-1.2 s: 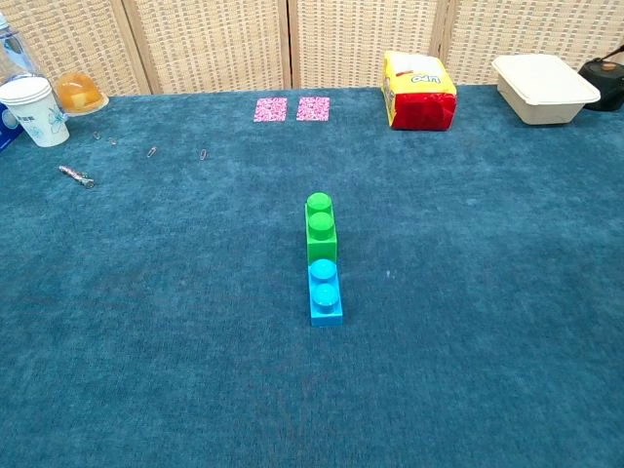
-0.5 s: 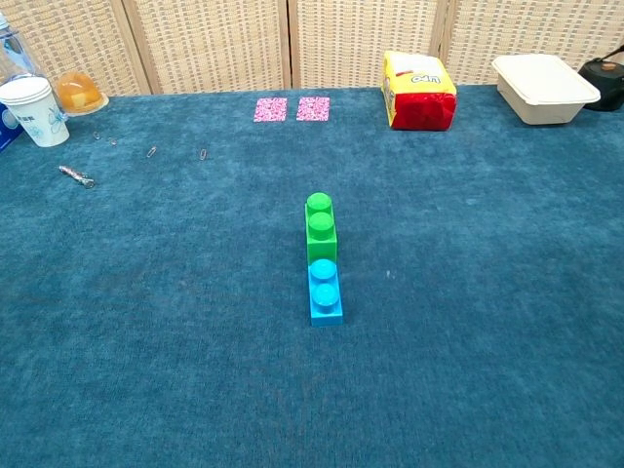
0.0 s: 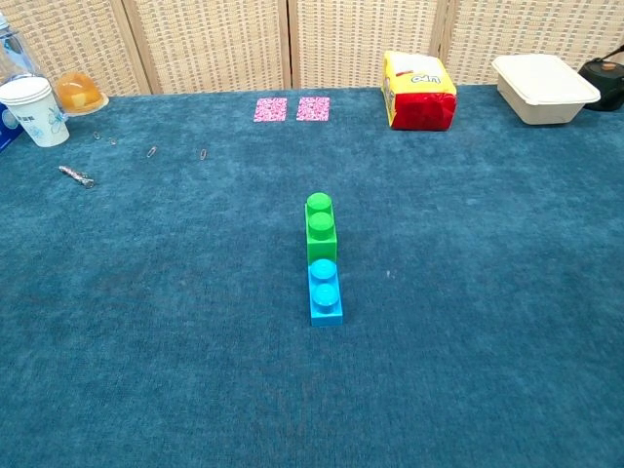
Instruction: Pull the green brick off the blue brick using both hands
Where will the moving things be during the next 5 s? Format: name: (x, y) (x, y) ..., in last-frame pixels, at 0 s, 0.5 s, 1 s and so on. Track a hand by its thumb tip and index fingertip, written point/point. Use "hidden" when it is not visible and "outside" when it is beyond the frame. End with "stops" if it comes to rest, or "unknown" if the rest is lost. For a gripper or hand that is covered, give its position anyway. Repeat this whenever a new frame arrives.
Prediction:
green brick: (321, 229) (321, 229) (321, 229) (321, 229) (336, 223) (329, 200) (329, 156) (364, 132) (412, 141) (445, 163) (470, 174)
blue brick: (324, 273) (324, 273) (324, 273) (324, 273) (336, 267) (352, 240) (366, 187) (412, 154) (459, 165) (486, 192) (508, 203)
left hand: outside (51, 185)/(158, 96) (221, 205)/(326, 149) (280, 231)/(377, 188) (319, 232)/(353, 210) (316, 211)/(337, 181) (320, 171)/(328, 133) (360, 151)/(359, 107) (407, 159)/(409, 115) (440, 180)/(445, 138) (466, 190)/(470, 150)
right hand: outside outside outside outside outside outside outside outside (622, 214)/(603, 144) (604, 224)/(552, 155) (576, 227)/(522, 158)

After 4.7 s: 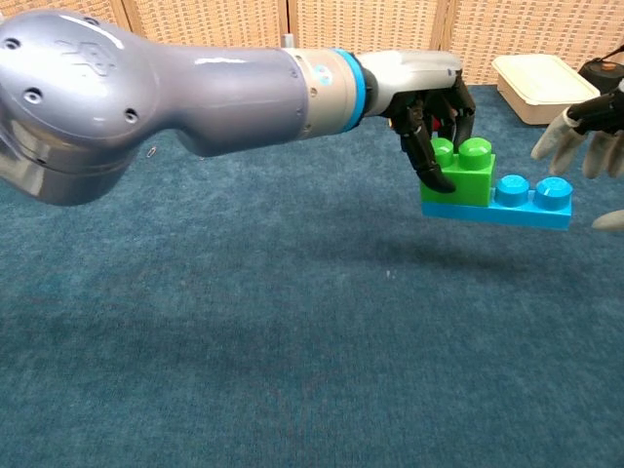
green brick: (458, 174) (478, 175) (470, 170) (476, 156) (465, 148) (403, 130) (322, 140) (297, 178) (275, 242) stops
blue brick: (497, 204) (515, 202) (500, 197) (497, 192) (506, 199) (532, 209) (552, 238) (556, 254) stops
left hand: (453, 189)/(459, 149) (475, 191)/(478, 150) (468, 185)/(471, 145) (475, 169)/(475, 125) (463, 162)/(462, 118) (400, 145)/(401, 101) (318, 155)/(323, 115) (293, 193)/(299, 158) (284, 246)/(339, 155) (207, 202)/(254, 92) outside
right hand: (595, 225)/(534, 156) (564, 228)/(514, 159) (544, 220)/(536, 178) (537, 224)/(527, 177) (548, 224)/(541, 183) (574, 233)/(569, 194) (607, 247)/(584, 201) (622, 232)/(584, 161) (622, 193)/(597, 121) outside outside

